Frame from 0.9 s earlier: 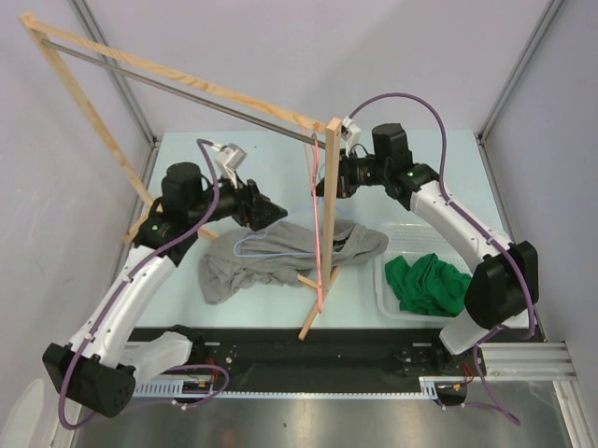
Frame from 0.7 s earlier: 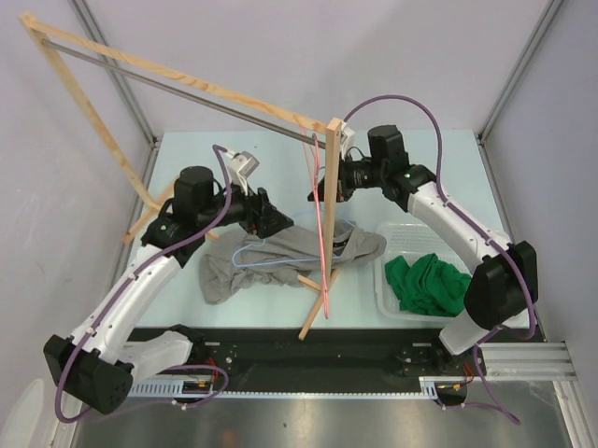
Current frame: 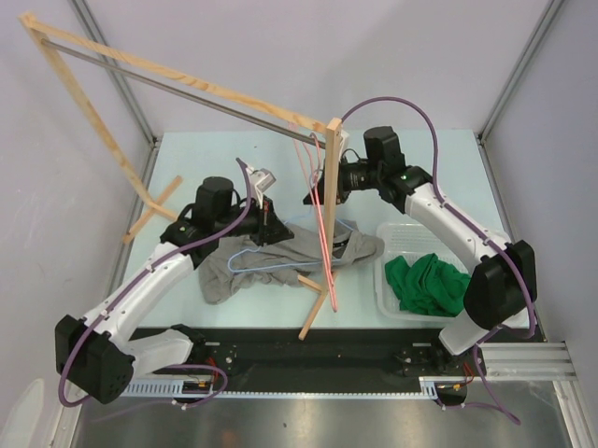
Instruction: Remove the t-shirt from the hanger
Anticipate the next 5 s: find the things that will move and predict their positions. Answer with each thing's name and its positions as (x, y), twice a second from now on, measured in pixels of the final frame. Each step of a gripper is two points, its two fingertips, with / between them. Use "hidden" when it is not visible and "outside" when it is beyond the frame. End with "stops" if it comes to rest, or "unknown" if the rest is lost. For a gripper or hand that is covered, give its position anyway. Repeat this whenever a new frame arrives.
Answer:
blue wire hanger: (290, 243) (255, 210) (208, 206) (209, 193) (223, 180) (233, 171) (238, 167) (218, 169) (229, 167) (216, 174) (227, 169)
robot's left gripper: (293, 235)/(293, 235) (239, 215)/(239, 215) (185, 224)/(185, 224) (197, 211)/(197, 211) (212, 195)/(212, 195) (219, 185)/(219, 185) (224, 181)/(224, 181) (222, 184)/(231, 184) (164, 219)/(189, 215) (158, 250)/(182, 239) (167, 250)/(191, 238)
robot's right gripper: (304, 201)/(305, 200) (349, 172)/(366, 182) (374, 166)/(390, 179) (376, 168)/(393, 181) (378, 172)/(394, 184) (379, 172)/(395, 184) (378, 174)/(395, 187) (361, 186)/(381, 196) (320, 220)/(345, 223) (301, 252)/(326, 249) (322, 239)/(322, 239)

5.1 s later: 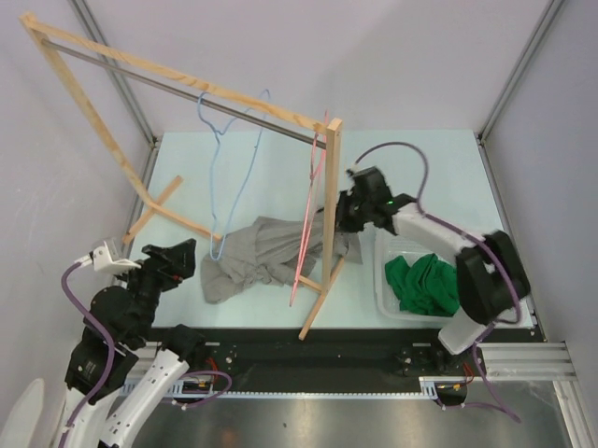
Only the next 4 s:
gray t-shirt: (278, 252) (378, 211) (461, 222) (484, 216) (494, 243) (426, 258) (426, 262) stops
blue wire hanger: (231, 168) (210, 181) (223, 172) (226, 174) (227, 170) (231, 174) (221, 172) stops
pink wire hanger: (310, 205) (306, 222) (318, 208) (307, 211) (318, 203) (305, 212) (312, 206) (312, 217) (313, 209)
robot's left gripper: (168, 250)/(192, 238) (176, 253)/(200, 236) (183, 259)/(205, 240) (190, 259)/(212, 241) (208, 257)/(230, 241) (228, 259)/(248, 247) (232, 260)/(252, 250) (241, 269)/(260, 260) (252, 272)/(269, 266)
robot's right gripper: (329, 228)/(329, 228) (448, 135)/(448, 135) (568, 115)/(568, 115) outside outside (437, 208)/(437, 208) (461, 264)/(461, 264) (436, 258)/(459, 286) (414, 250)/(439, 270)

